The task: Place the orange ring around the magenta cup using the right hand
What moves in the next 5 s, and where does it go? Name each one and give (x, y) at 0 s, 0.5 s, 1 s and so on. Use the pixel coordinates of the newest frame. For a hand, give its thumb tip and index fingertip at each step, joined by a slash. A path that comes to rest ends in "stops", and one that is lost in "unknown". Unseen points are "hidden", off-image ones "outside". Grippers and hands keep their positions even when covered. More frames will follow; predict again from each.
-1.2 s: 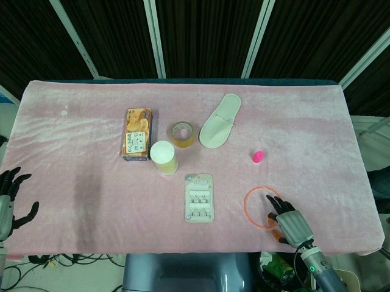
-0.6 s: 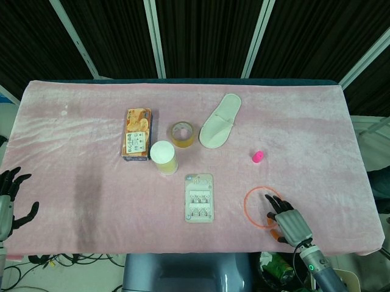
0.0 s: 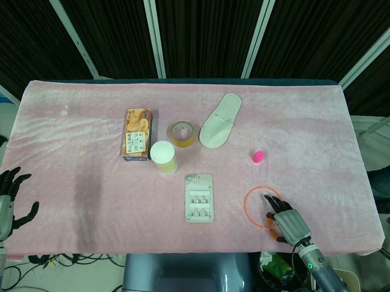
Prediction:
orange ring: (263, 207) (263, 208) (265, 208) (271, 204) (279, 187) (280, 164) (269, 155) (263, 157) stops
right robot hand: (270, 230)/(270, 227) (269, 230)/(270, 228) (269, 230)/(270, 228) (273, 226)/(274, 224) (281, 209)/(281, 208) (281, 185)/(282, 183) (272, 175)/(272, 173) (268, 176)/(267, 170) (279, 178)/(274, 164) (301, 189)/(298, 164) (318, 206)/(319, 169)

